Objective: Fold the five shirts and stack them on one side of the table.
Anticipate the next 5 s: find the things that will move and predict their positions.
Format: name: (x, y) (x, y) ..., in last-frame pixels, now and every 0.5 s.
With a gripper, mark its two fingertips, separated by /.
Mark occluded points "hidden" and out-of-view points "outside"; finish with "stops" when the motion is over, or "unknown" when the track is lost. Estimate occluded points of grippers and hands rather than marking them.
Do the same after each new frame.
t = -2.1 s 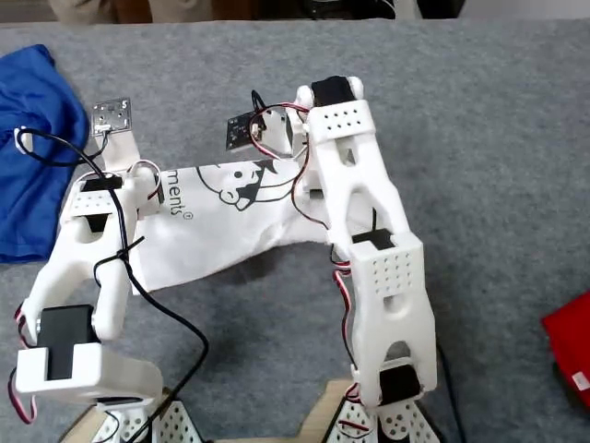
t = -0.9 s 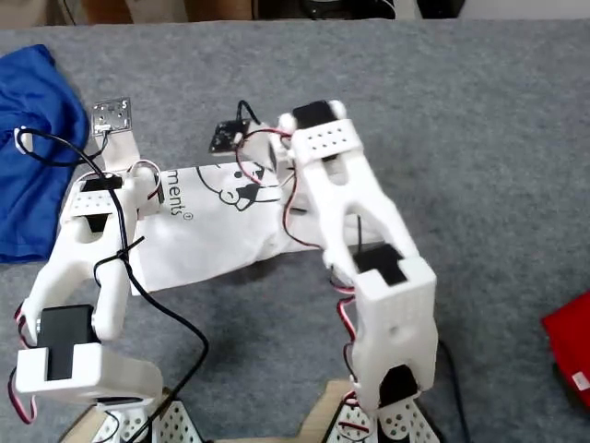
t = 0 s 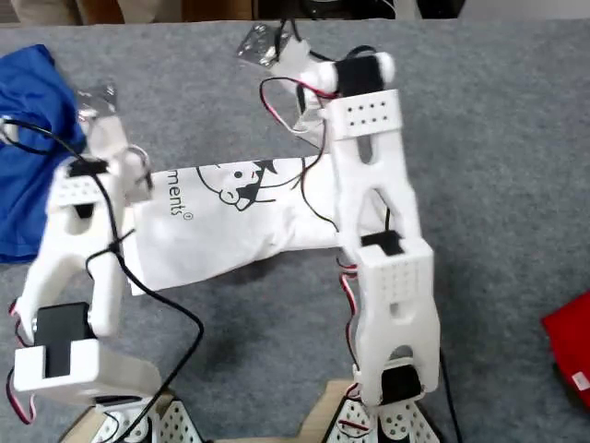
white shirt with cartoon print: (253, 215) (253, 215) (251, 215) (226, 216) (199, 217) (211, 210) (229, 210) (247, 210) (261, 210) stops
left gripper: (134, 203)/(147, 197) (122, 215)/(148, 213) (119, 219)/(144, 219) (102, 214)/(115, 215) (80, 210)/(88, 211) (132, 187)/(140, 189) (186, 189)/(195, 190) (241, 190)/(249, 191) (259, 193)/(268, 194) (133, 204)/(142, 206) (6, 214)/(17, 218)
right gripper: (329, 153)/(313, 155) (340, 173)/(325, 174) (345, 180)/(330, 181) (346, 180)/(330, 181) (346, 180)/(330, 181) (372, 186)/(357, 186) (401, 204)/(385, 203) (429, 222)/(414, 219) (436, 232)/(421, 228) (360, 208)/(343, 208) (283, 185)/(265, 187)

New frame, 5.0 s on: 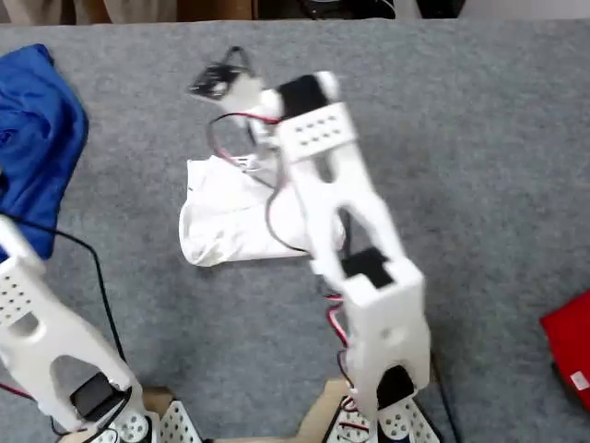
left gripper: (6, 214)/(17, 218) (16, 225)/(30, 227) (20, 226)/(38, 227) stops
right gripper: (283, 185)/(265, 187) (241, 188)/(225, 193) (235, 182)/(224, 185) (244, 172)/(235, 175) (256, 198)/(247, 200) (265, 209)/(252, 212) (241, 195)/(225, 198) (235, 183)/(221, 187) (235, 179)/(224, 183) stops

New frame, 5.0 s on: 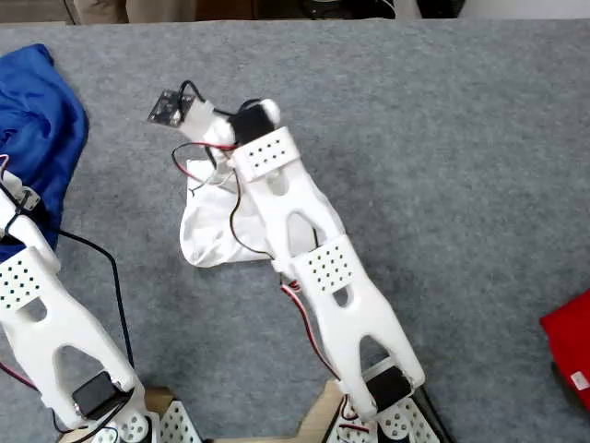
left gripper: (20, 225)/(39, 226) (20, 225)/(39, 226) (20, 225)/(39, 226) (20, 225)/(39, 226) (20, 225)/(39, 226) (20, 225)/(39, 226) (20, 225)/(39, 226) (20, 225)/(39, 226) (25, 225)/(43, 227) (69, 212)/(89, 215) (101, 202)/(123, 207)
right gripper: (236, 181)/(226, 184) (233, 184)/(219, 187) (234, 181)/(221, 184) (237, 175)/(227, 178) (245, 178)/(237, 181) (258, 188)/(250, 190) (271, 197)/(262, 199) (277, 200)/(268, 201) (282, 207)/(271, 209) (275, 207)/(260, 209) (274, 212)/(258, 215)

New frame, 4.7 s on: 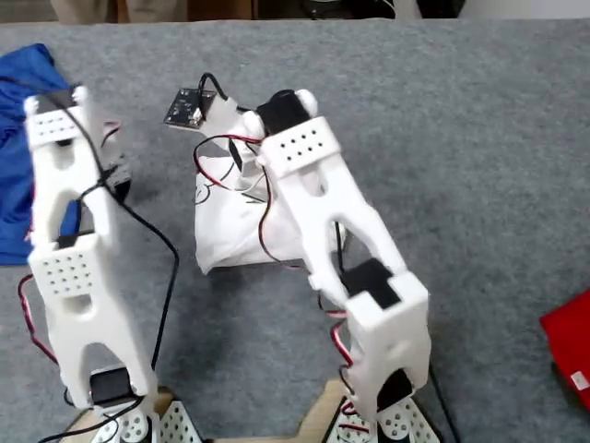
left gripper: (96, 203)/(118, 208) (105, 201)/(127, 206) (114, 198)/(136, 205) (103, 196)/(124, 203) (95, 200)/(117, 206) (94, 210)/(116, 217) (96, 214)/(117, 220) (98, 218)/(119, 224) (123, 221)/(145, 229) (146, 220)/(169, 229) (169, 202)/(189, 204)
right gripper: (267, 203)/(251, 206) (279, 219)/(262, 220) (291, 234)/(274, 235) (302, 256)/(289, 257) (298, 242)/(283, 243) (289, 231)/(278, 232) (294, 219)/(284, 220) (298, 208)/(289, 209) (301, 184)/(293, 185) (294, 160)/(285, 162) (312, 155)/(295, 156)

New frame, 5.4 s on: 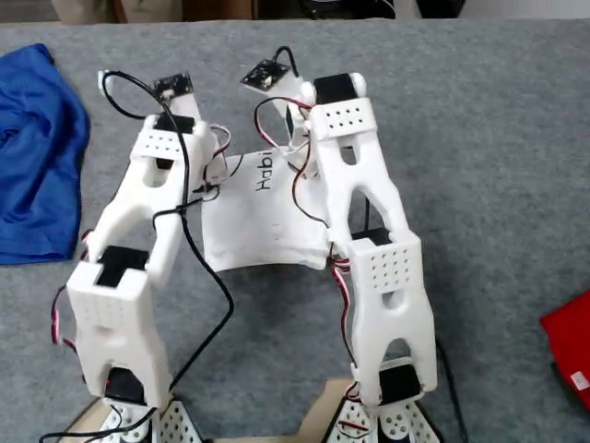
white shirt with cartoon print: (270, 208) (268, 209) (266, 209) (265, 209) (265, 209) (265, 209) (269, 207) (277, 197) (303, 178) (423, 155) (485, 225)
left gripper: (197, 192)/(213, 191) (198, 194)/(208, 195) (182, 186)/(195, 189) (149, 183)/(164, 185) (137, 168)/(152, 162) (136, 162)/(150, 155) (135, 161)/(149, 154) (129, 159)/(143, 152) (124, 158)/(137, 150) (125, 158)/(139, 150) (131, 160)/(145, 152)
right gripper: (317, 183)/(301, 184) (336, 185)/(321, 186) (344, 163)/(328, 164) (352, 231)/(335, 227) (347, 239)/(318, 233) (309, 228)/(271, 231) (304, 227)/(272, 232) (312, 206)/(297, 211) (341, 178)/(329, 182) (442, 138)/(431, 140) outside

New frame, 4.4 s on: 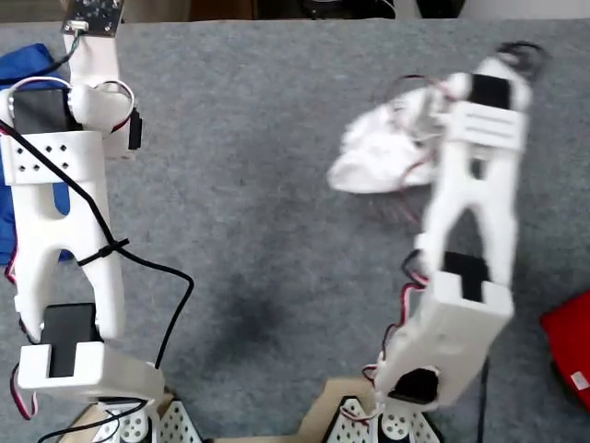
white shirt with cartoon print: (410, 141) (473, 211) (535, 281) (585, 337) (582, 362) stops
blue shirt: (24, 159) (24, 159) (24, 159) (24, 159) (24, 159) (24, 159) (24, 159) (23, 156) (27, 153) (76, 164) (146, 201)
left gripper: (124, 158)/(137, 150) (130, 159)/(144, 151) (136, 161)/(150, 153) (141, 162)/(155, 155) (137, 156)/(152, 148) (66, 144)/(77, 131) (28, 142)/(49, 122) (26, 162)/(40, 151) (46, 164)/(54, 160) (125, 155)/(134, 153) (189, 244)/(199, 246)
right gripper: (442, 138)/(431, 140) outside outside outside outside outside (507, 166)/(489, 157) (474, 164)/(455, 153) (453, 163)/(435, 152) (453, 164)/(434, 153) (495, 183)/(478, 172)

